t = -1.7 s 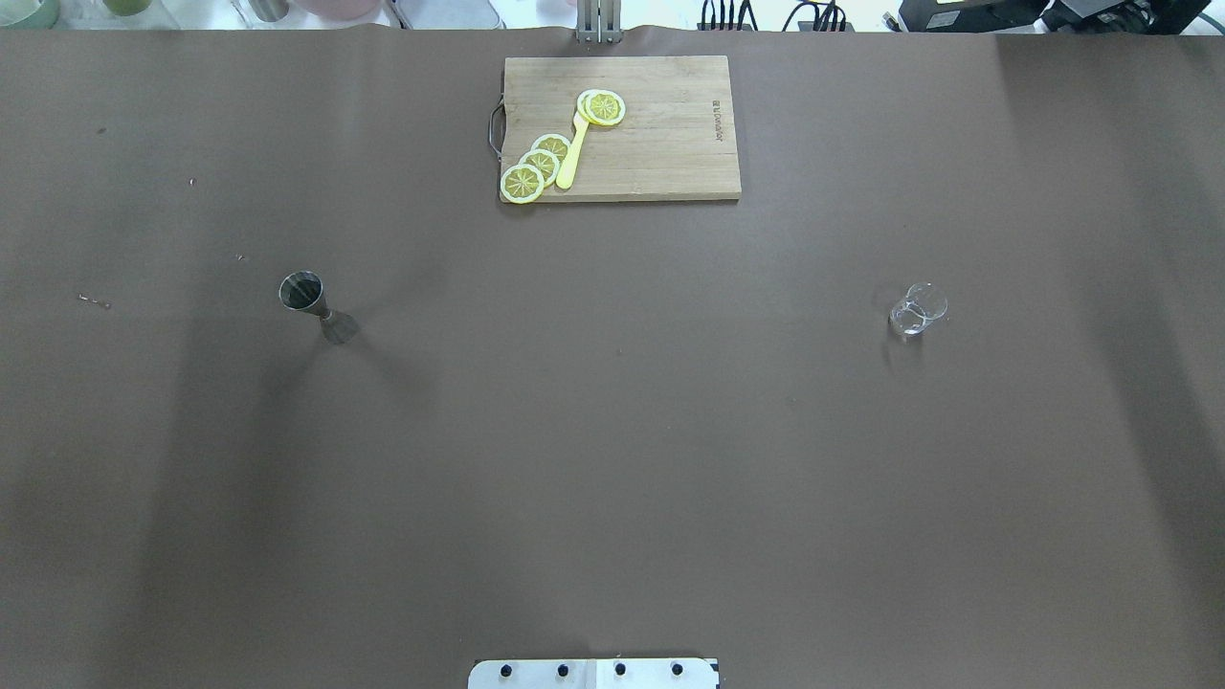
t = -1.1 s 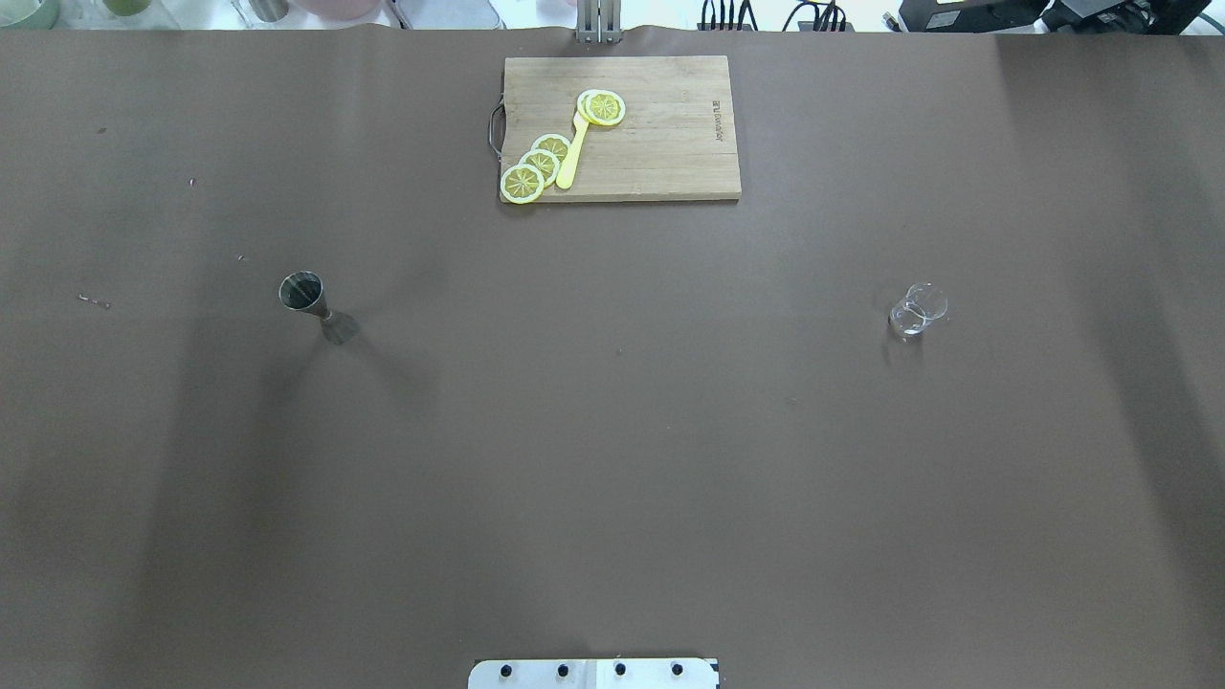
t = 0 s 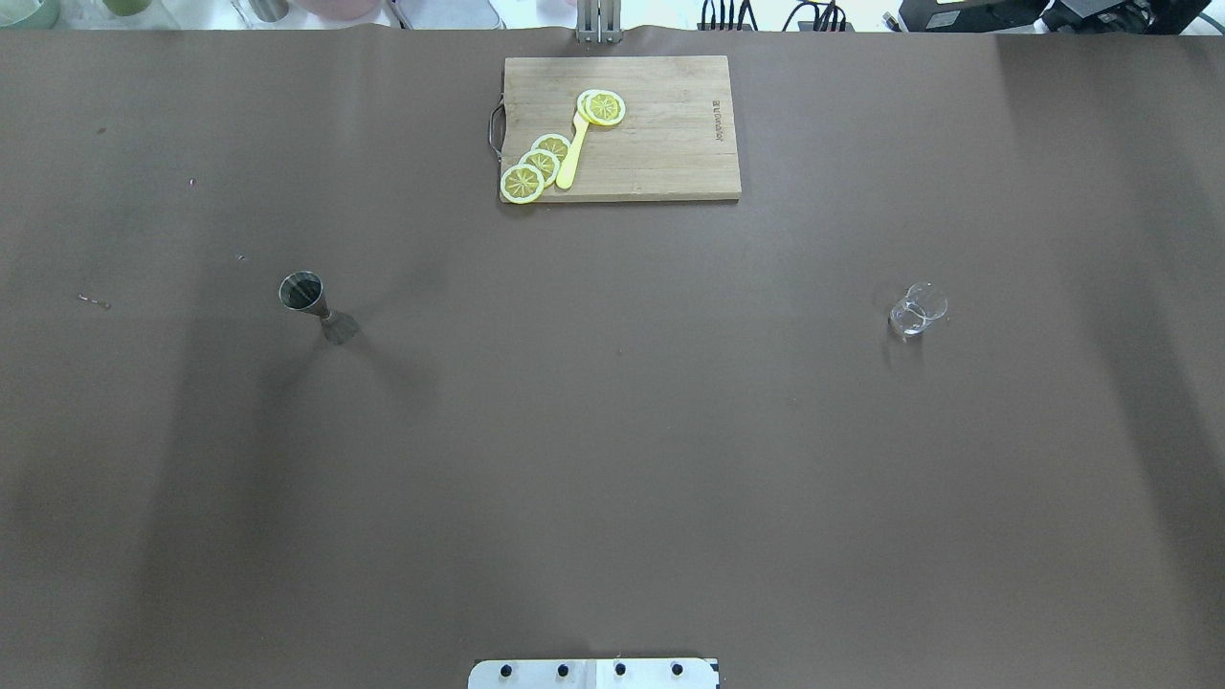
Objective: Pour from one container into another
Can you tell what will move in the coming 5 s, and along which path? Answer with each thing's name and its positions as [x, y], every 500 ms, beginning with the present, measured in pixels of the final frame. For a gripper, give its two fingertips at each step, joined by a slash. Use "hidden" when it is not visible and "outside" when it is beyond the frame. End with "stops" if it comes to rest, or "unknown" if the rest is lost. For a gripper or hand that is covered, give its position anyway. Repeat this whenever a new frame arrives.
robot's left gripper: outside outside outside outside outside outside outside outside outside outside [18, 217]/[109, 172]
robot's right gripper: outside outside outside outside outside outside outside [1221, 304]/outside [1172, 308]/outside [1153, 309]/[1202, 279] [1141, 311]/[1179, 276]

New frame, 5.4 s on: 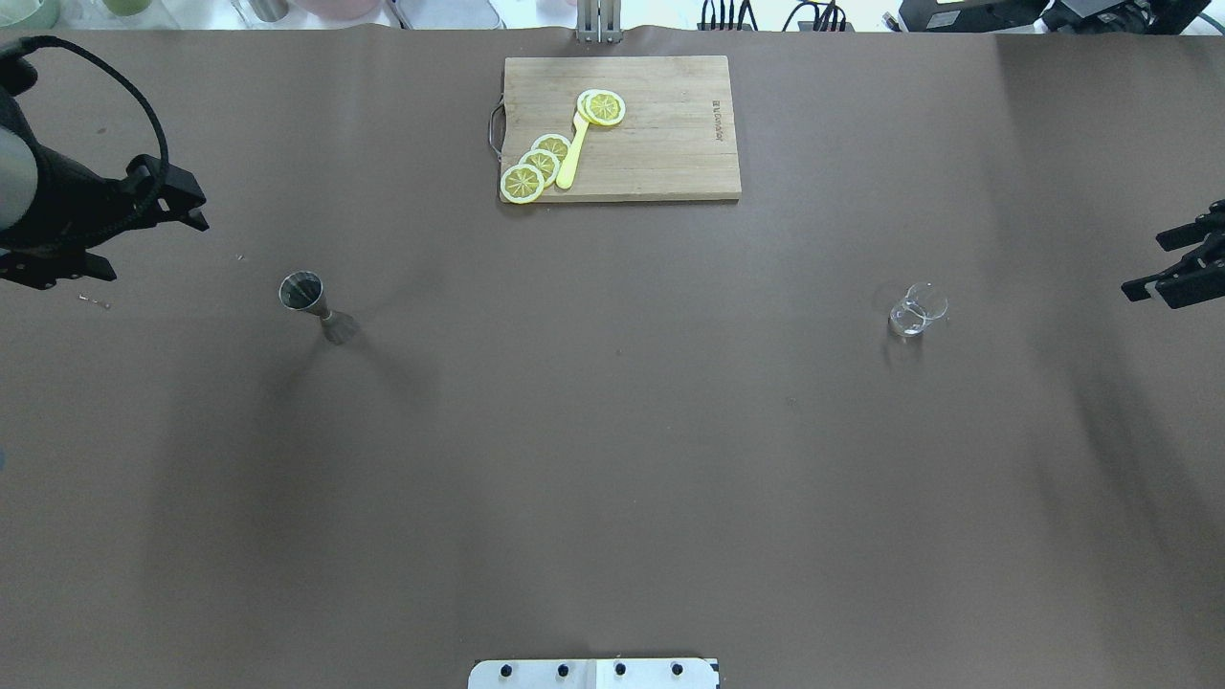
robot's left gripper: [113, 269]/[200, 224] [194, 340]/[274, 296] [226, 373]/[306, 338] [261, 358]/[338, 328] [273, 360]/[350, 336] [285, 364]/[358, 339] [281, 347]/[355, 326] [285, 348]/[354, 327] [274, 332]/[344, 311] [282, 318]/[351, 296] [291, 315]/[354, 295]
robot's right gripper: [1126, 293]/[1158, 247] [1105, 295]/[1125, 232] [1094, 308]/[1105, 240] [1080, 322]/[1080, 257] [1061, 313]/[1056, 249] [1034, 307]/[1033, 246] [987, 301]/[999, 242] [961, 322]/[975, 263] [947, 333]/[960, 274] [939, 343]/[952, 284] [933, 346]/[946, 287]

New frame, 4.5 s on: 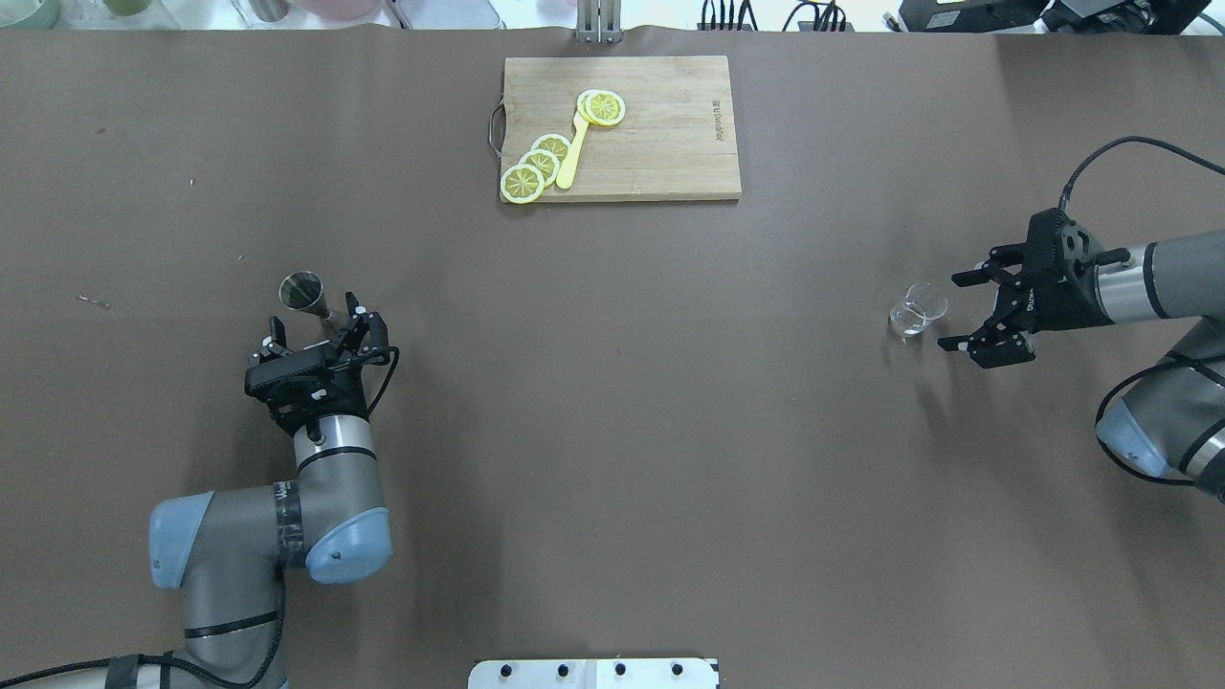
metal jigger: [318, 308] [318, 308] [318, 308] [316, 307] [313, 296] [310, 267] [325, 216] [394, 200] [469, 198] [530, 236] [551, 281]
robot's left gripper: [281, 318]/[350, 296] [291, 315]/[355, 296] [295, 307]/[349, 292] [301, 302]/[339, 291] [309, 294]/[327, 289] [305, 268]/[323, 264] [316, 221]/[335, 218] [382, 197]/[401, 197] [470, 201]/[488, 205] [535, 242]/[551, 251] [570, 282]/[586, 293]
robot's right gripper: [939, 342]/[952, 284] [933, 346]/[946, 287] [932, 346]/[944, 287] [931, 346]/[943, 287] [931, 354]/[939, 295] [943, 366]/[950, 306] [944, 358]/[954, 299] [935, 338]/[950, 281] [923, 327]/[940, 273] [918, 329]/[935, 275] [912, 331]/[929, 279]

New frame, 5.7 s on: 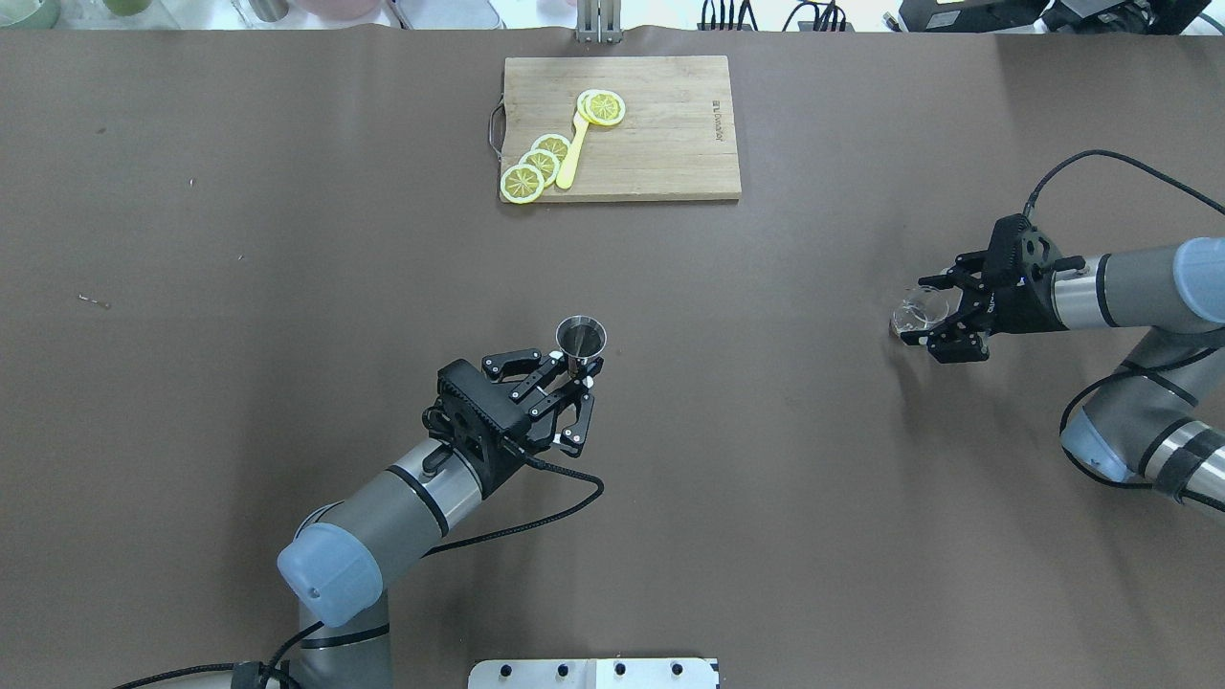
metal jigger: [582, 346] [580, 347] [590, 333] [602, 327] [625, 335] [637, 339] [634, 332] [630, 325] [631, 320] [638, 317] [645, 314]
small clear glass measuring cup: [921, 312] [921, 312] [921, 312] [921, 312] [921, 312] [921, 312] [921, 312] [921, 312] [913, 307] [895, 296] [878, 286]
robot's left gripper: [587, 349]/[601, 361] [585, 346]/[599, 359] [599, 335]/[611, 348] [606, 328]/[618, 342] [631, 339]/[642, 354] [642, 344]/[654, 359] [644, 337]/[655, 353] [640, 329]/[651, 344] [634, 325]/[646, 340] [634, 323]/[646, 337] [649, 320]/[660, 335]
robot's right gripper: [903, 337]/[919, 287] [901, 337]/[916, 291] [902, 336]/[916, 292] [902, 336]/[916, 293] [900, 336]/[914, 293] [899, 336]/[912, 294] [897, 338]/[910, 298] [896, 336]/[907, 301] [895, 333]/[905, 304] [884, 326]/[893, 296] [852, 309]/[861, 278]

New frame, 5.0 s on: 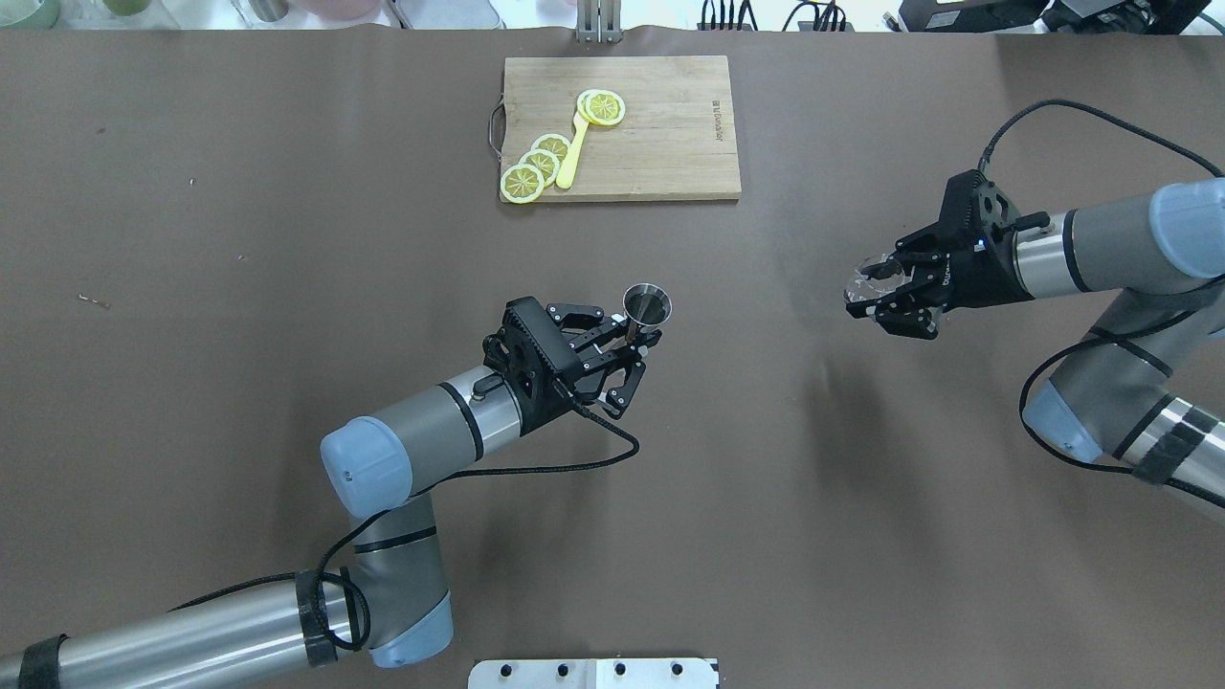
metal jigger: [645, 314] [643, 308] [640, 301] [636, 293] stops
small clear glass measuring cup: [877, 285] [841, 279] [806, 272] [790, 263] [782, 251] [774, 241] [764, 246] [756, 243] [740, 240] [723, 236] [714, 229]
robot's left gripper: [649, 320]/[660, 334] [647, 313]/[658, 327] [642, 308]/[654, 322] [638, 299]/[649, 313] stops
robot's right gripper: [850, 309]/[859, 278] [814, 309]/[823, 272] [779, 311]/[789, 270] [775, 304]/[777, 257] [774, 293]/[773, 247] [776, 287]/[777, 241] [768, 293]/[769, 247] [759, 290]/[760, 245] [748, 290]/[749, 246] [736, 286]/[734, 243] [724, 269]/[719, 227]

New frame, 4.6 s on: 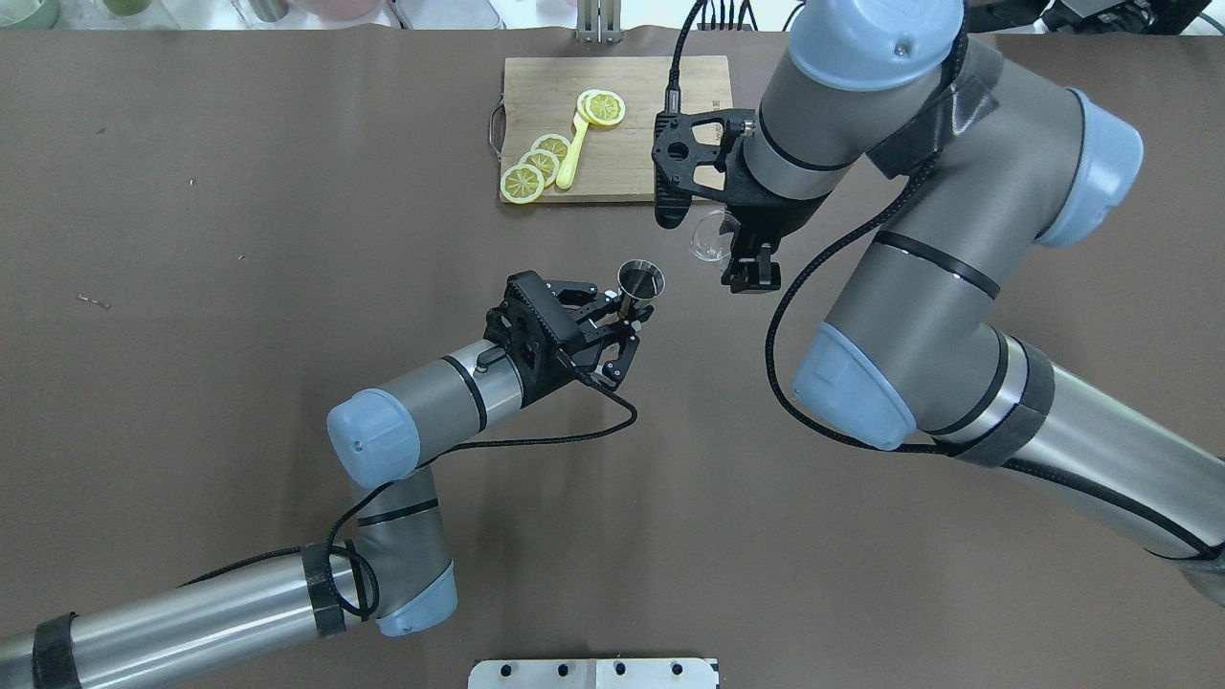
small clear glass measuring cup: [720, 235] [713, 227] [706, 218] [699, 228] [702, 247] [704, 262] hidden hidden hidden hidden [706, 245]
robot's right gripper: [732, 282]/[729, 239] [721, 265]/[715, 223] [719, 256]/[714, 213] [722, 269]/[717, 226] [727, 295]/[718, 253] [743, 297]/[731, 255] [728, 282]/[718, 241] [710, 268]/[700, 228] [700, 273]/[688, 234] [708, 283]/[695, 244] [715, 278]/[702, 240]

